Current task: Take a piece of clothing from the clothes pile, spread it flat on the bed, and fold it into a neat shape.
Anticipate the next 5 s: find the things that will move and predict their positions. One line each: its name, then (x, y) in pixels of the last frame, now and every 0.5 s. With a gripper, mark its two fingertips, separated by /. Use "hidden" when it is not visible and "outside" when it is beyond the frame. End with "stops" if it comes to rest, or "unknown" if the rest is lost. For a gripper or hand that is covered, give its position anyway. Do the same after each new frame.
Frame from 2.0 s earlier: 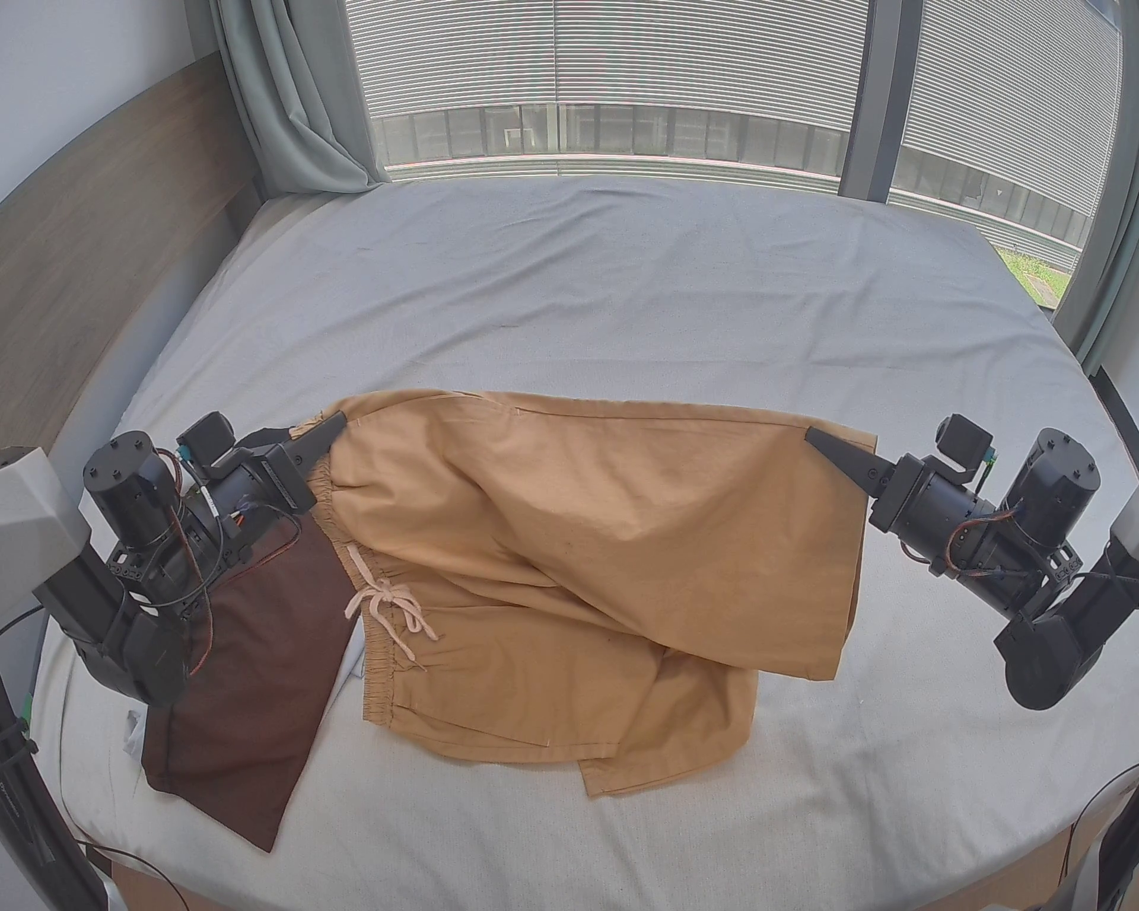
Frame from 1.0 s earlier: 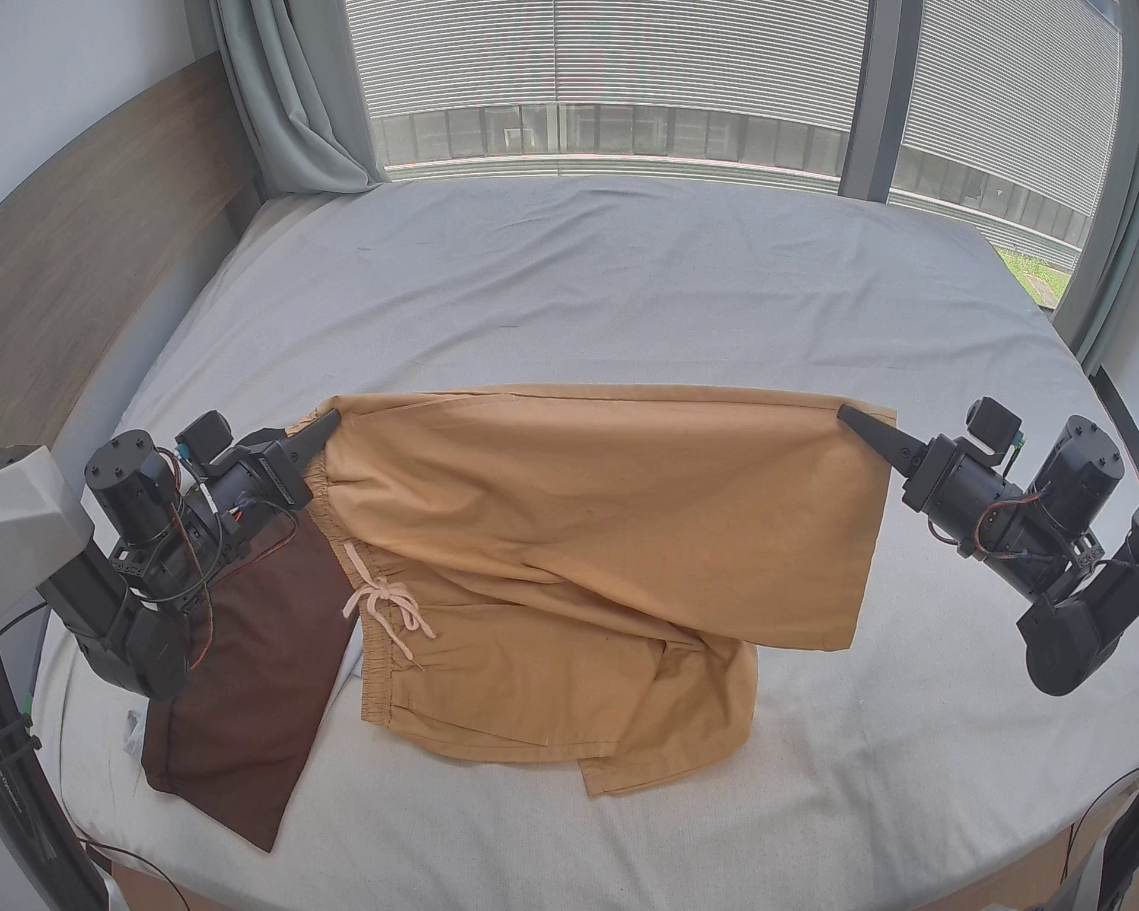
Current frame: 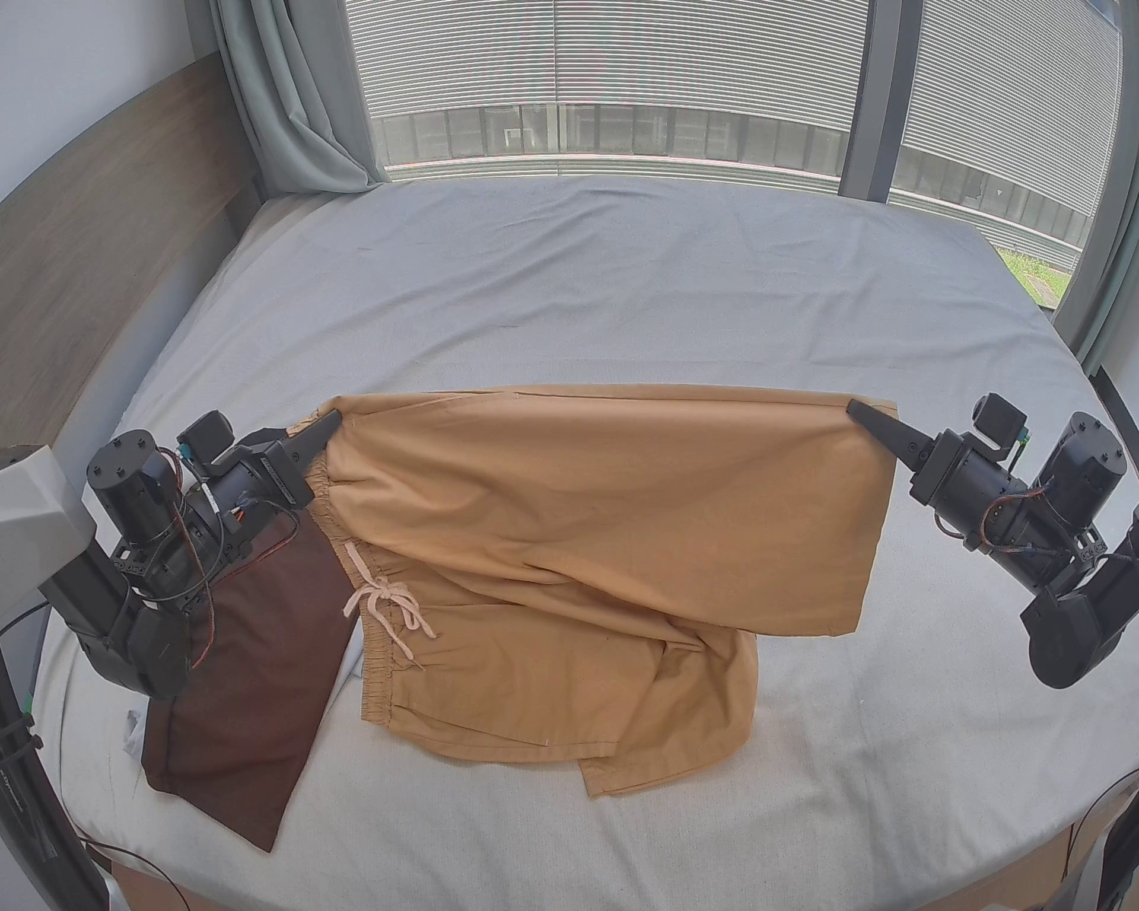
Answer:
tan drawstring shorts: (586, 560) (586, 560) (584, 559) (582, 553) (579, 547) (576, 545) (572, 549) (566, 559) (559, 571) (556, 577) (554, 580)
robot's left gripper: (331, 419)/(334, 419) (331, 420)/(334, 419) (328, 420)/(331, 419) (331, 415)/(335, 414) (336, 402)/(340, 401) (346, 401)/(349, 400) (358, 406)/(361, 404) (365, 412)/(368, 410) (362, 422)/(393, 403) (363, 431)/(404, 402) (347, 453)/(388, 423)
robot's right gripper: (856, 402)/(857, 402) (857, 401)/(858, 402) (854, 399)/(855, 400) (840, 379)/(841, 380) (822, 365)/(824, 366) (806, 354)/(807, 354) (790, 355)/(791, 355) (774, 357)/(775, 358) (761, 350)/(776, 358) (749, 376)/(779, 392) (757, 378)/(786, 396)

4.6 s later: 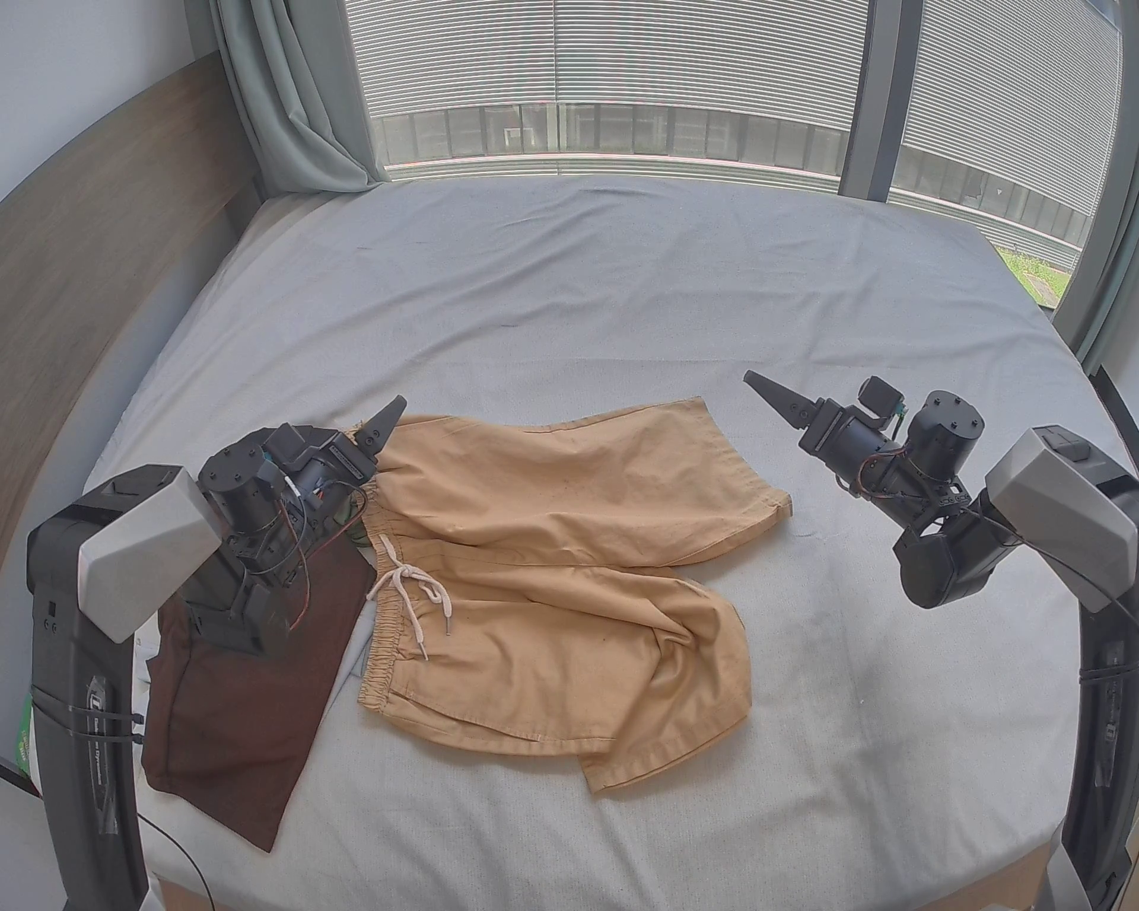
robot's left gripper: (361, 434)/(401, 405) (342, 461)/(384, 431) (313, 478)/(354, 457) (302, 503)/(349, 520) (301, 518)/(351, 546) (310, 535)/(359, 566) (311, 540)/(361, 570) (312, 543)/(362, 572) stops
robot's right gripper: (750, 375)/(780, 392) (761, 381)/(791, 399) (787, 407)/(814, 424) (785, 442)/(811, 454) (782, 474)/(811, 482) (762, 541)/(800, 538) (733, 632)/(776, 627) (723, 696)/(768, 691) (691, 729)/(738, 722) (685, 695)/(733, 692) (717, 617)/(763, 622)

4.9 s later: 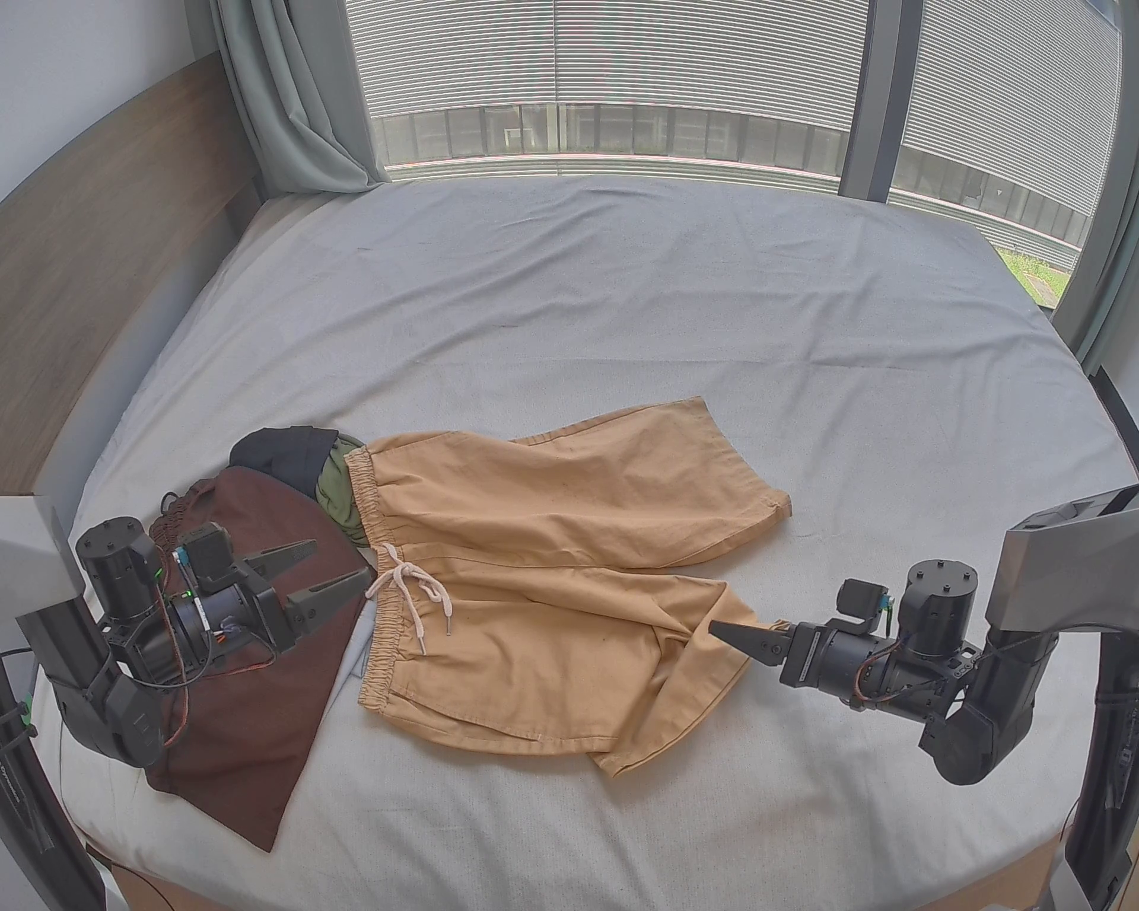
robot's right gripper: (713, 622)/(760, 627) (737, 637)/(785, 646) (741, 636)/(783, 660) (745, 630)/(785, 655) (769, 644)/(771, 645) (791, 579)/(793, 580) (796, 536)/(798, 537) (781, 525)/(788, 529) (779, 534)/(820, 546) (782, 611)/(821, 611) (774, 649)/(813, 645)

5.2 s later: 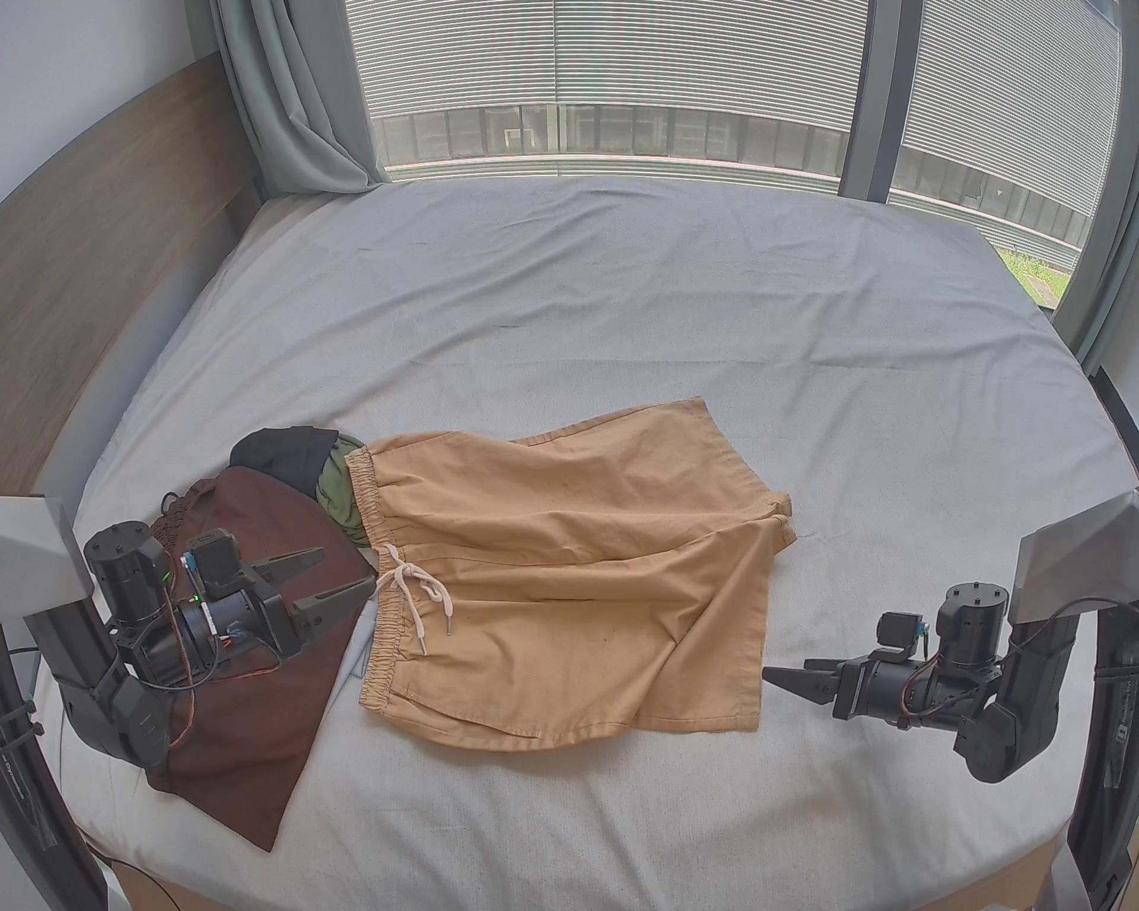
robot's left gripper: (323, 555)/(372, 584) (323, 555)/(371, 584) (323, 555)/(371, 583) (323, 555)/(372, 584) (324, 558)/(372, 586) (327, 583)/(373, 609) (333, 606)/(378, 629) (342, 635)/(387, 659) (352, 670)/(397, 690) (364, 688)/(409, 705) (376, 691)/(409, 702)
robot's right gripper: (766, 668)/(807, 660) (743, 699)/(786, 689) (726, 709)/(768, 703) (711, 705)/(752, 704) (731, 703)/(734, 703) (750, 708)/(752, 708) (784, 700)/(786, 700) stops

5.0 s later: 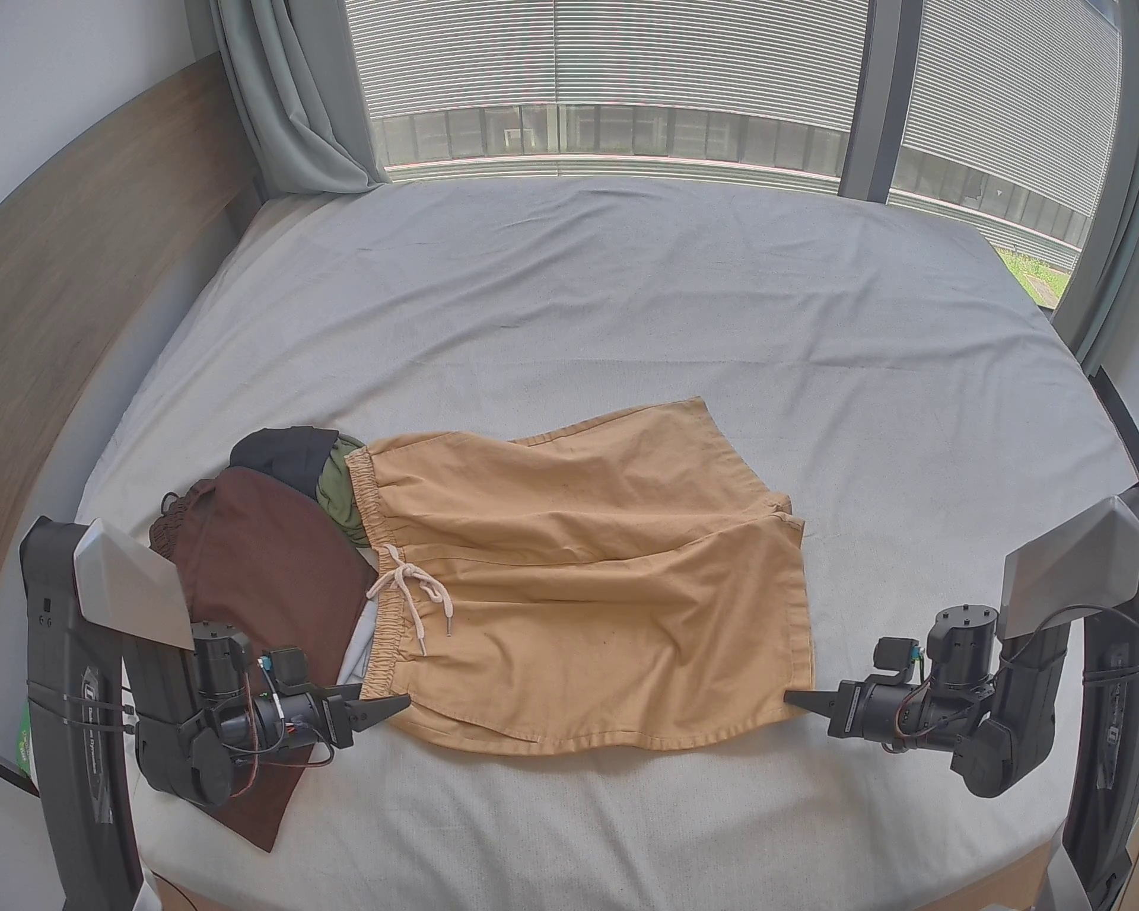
tan drawstring shorts: (582, 580) (584, 583) (586, 590) (586, 597) (586, 608) (586, 622) (586, 623) (586, 620) (586, 609) (587, 600) (588, 591)
robot's left gripper: (376, 691)/(409, 702) (388, 701)/(392, 702) (380, 708)/(383, 709) (372, 709)/(375, 711) (364, 734)/(367, 736) (356, 765)/(360, 768) (362, 765)/(365, 768) (367, 725)/(371, 727) (370, 692)/(374, 694) (368, 665)/(371, 667) (363, 645)/(366, 647)
robot's right gripper: (787, 693)/(789, 693) (807, 704)/(809, 704) (815, 723)/(817, 722) (817, 736)/(819, 735) (824, 751)/(826, 749) (832, 766)/(833, 764) (828, 757)/(829, 756) (828, 713)/(829, 712) (839, 665)/(840, 664) (848, 657)/(850, 655) (856, 660)/(857, 658)

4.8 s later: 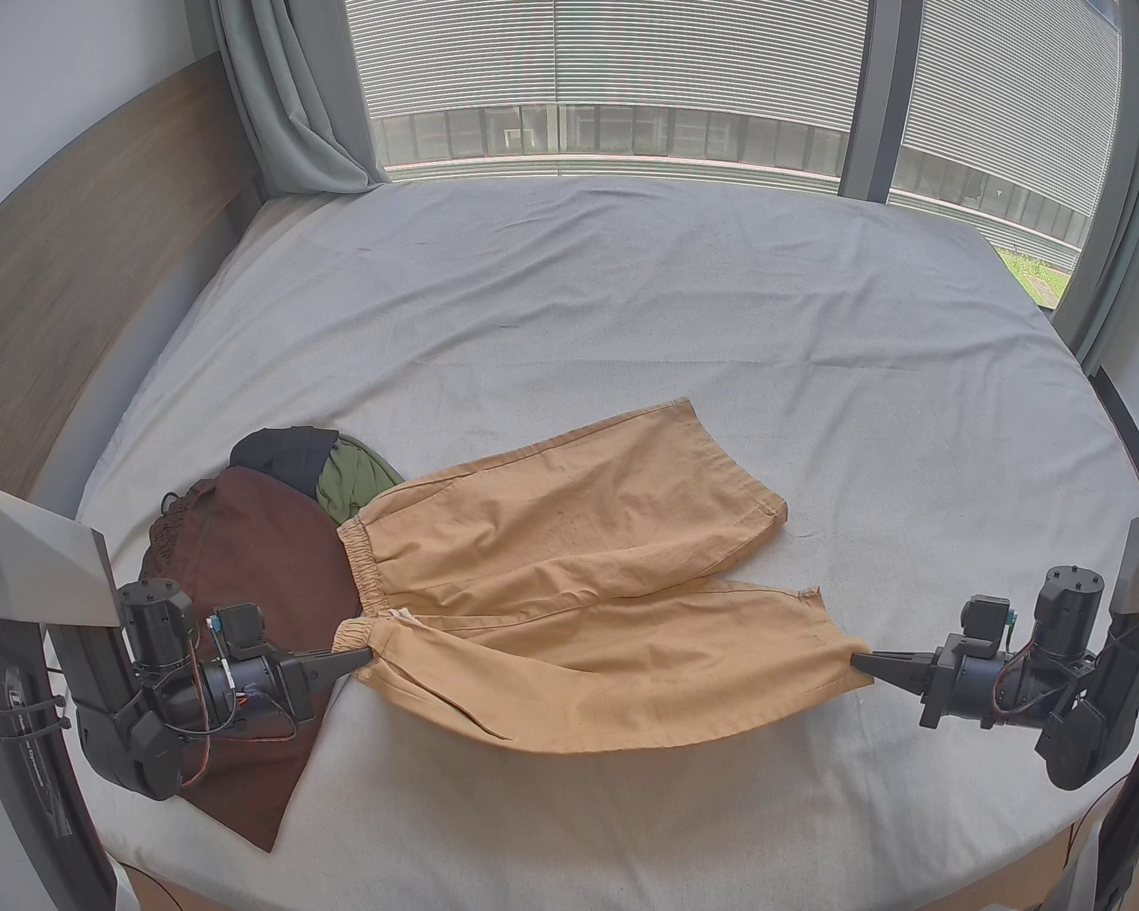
tan drawstring shorts: (587, 594) (589, 587) (589, 576) (589, 569) (587, 555) (583, 546) (578, 536) (576, 528) (574, 522) stops
robot's left gripper: (366, 653)/(369, 655) (362, 638)/(365, 639) (356, 626)/(360, 627) (352, 615)/(355, 616) (349, 609)/(352, 609) (347, 602)/(350, 603) (342, 578)/(345, 578) (344, 568)/(348, 567) (347, 551)/(350, 550) (357, 547)/(361, 545) (361, 534)/(367, 531)
robot's right gripper: (854, 656)/(855, 655) (861, 655)/(862, 653) (865, 653)/(867, 651) (869, 644)/(870, 642) (864, 581)/(865, 579) (836, 498)/(837, 498) (819, 436)/(820, 435) (800, 394)/(801, 394) (773, 375)/(774, 375) (757, 377)/(758, 378) (739, 392)/(740, 393)

